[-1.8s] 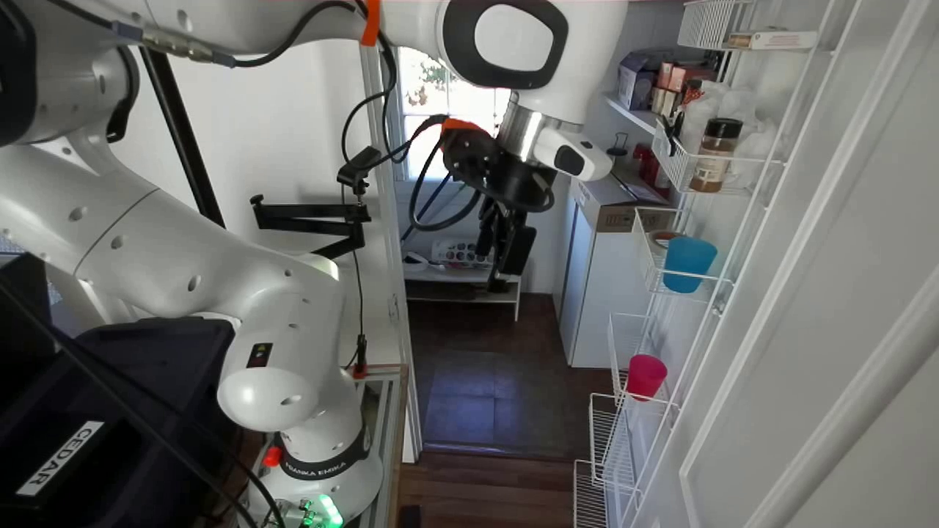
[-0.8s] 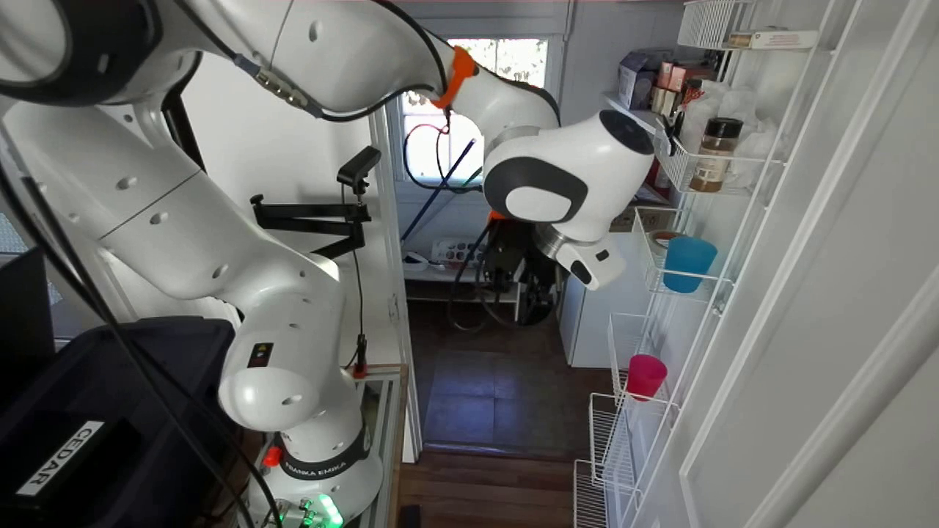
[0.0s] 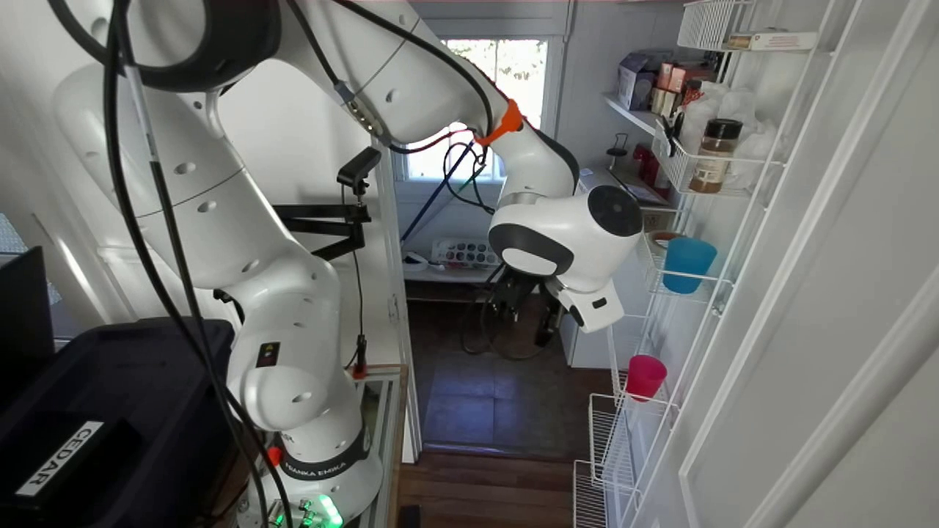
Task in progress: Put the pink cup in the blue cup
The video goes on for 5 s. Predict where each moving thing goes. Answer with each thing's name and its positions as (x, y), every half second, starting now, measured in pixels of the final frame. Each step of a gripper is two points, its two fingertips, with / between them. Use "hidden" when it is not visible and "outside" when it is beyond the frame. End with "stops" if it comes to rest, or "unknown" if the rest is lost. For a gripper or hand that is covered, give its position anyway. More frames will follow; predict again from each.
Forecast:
gripper: (540, 340)/(551, 301) (550, 344)/(562, 305) (573, 360)/(581, 320) (594, 368)/(600, 328) (611, 374)/(614, 333) (623, 382)/(623, 340) (631, 387)/(630, 346) (637, 387)/(636, 348) (639, 382)/(638, 355) (639, 390)/(640, 349) (640, 393)/(643, 365)

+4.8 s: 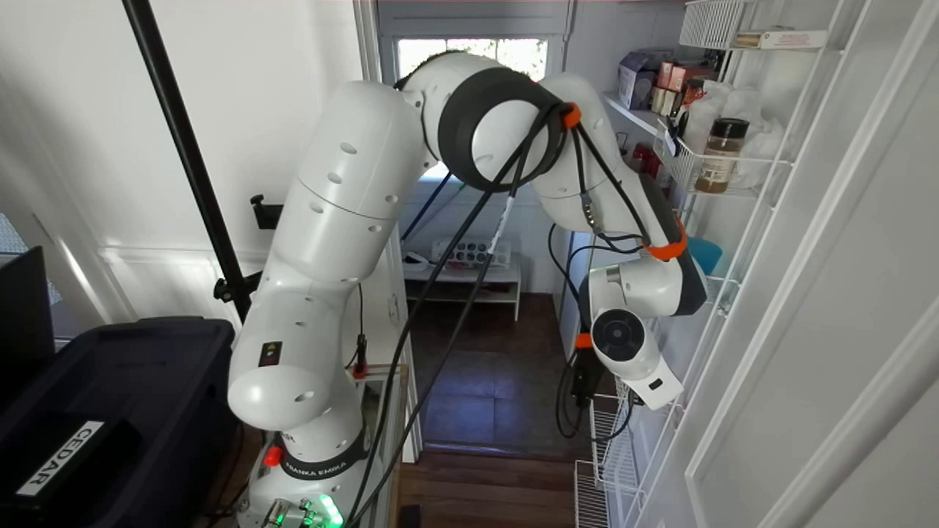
pink cup: hidden (653, 378) (652, 378) (653, 377) (661, 372) hidden hidden (640, 375) (642, 362) (661, 348) (666, 308)
gripper: (640, 390)/(642, 362) (641, 394)/(645, 359) (642, 395)/(644, 378) (647, 391)/(648, 389) (655, 389)/(656, 387) (651, 387)/(652, 385) (648, 406)/(648, 404) (648, 396)/(648, 393) (648, 386)/(648, 384) (680, 368)/(680, 366) (703, 319)/(702, 317)

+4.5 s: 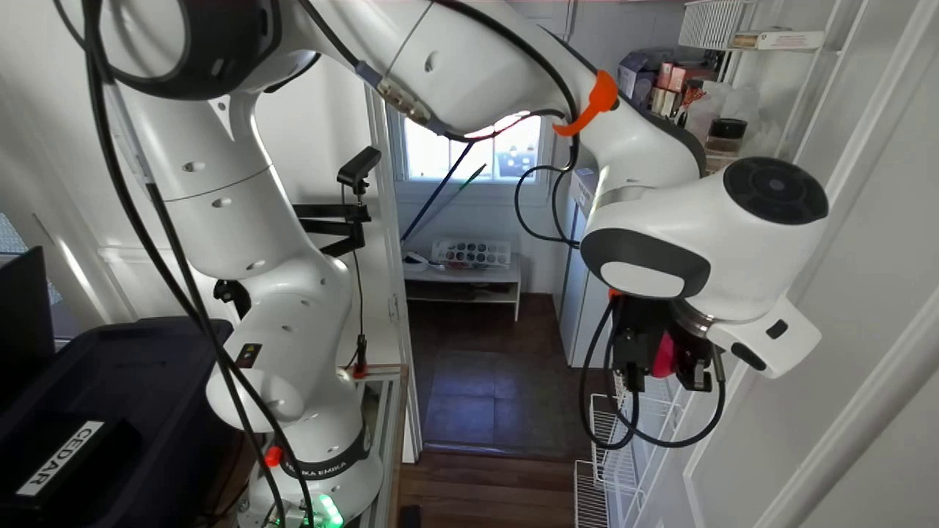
pink cup: (660, 351) (666, 310) (671, 270) (678, 243) (686, 243) (694, 242) (693, 245) (691, 251) (690, 254) hidden hidden
gripper: (678, 371)/(677, 369) (702, 322)/(701, 320) (708, 277)/(707, 275) (696, 250)/(695, 248) (707, 255)/(706, 252) (713, 251)/(713, 249) (716, 250)/(716, 248) (717, 256)/(717, 254) (722, 269)/(718, 254) (735, 282)/(723, 240) (747, 298)/(725, 246)

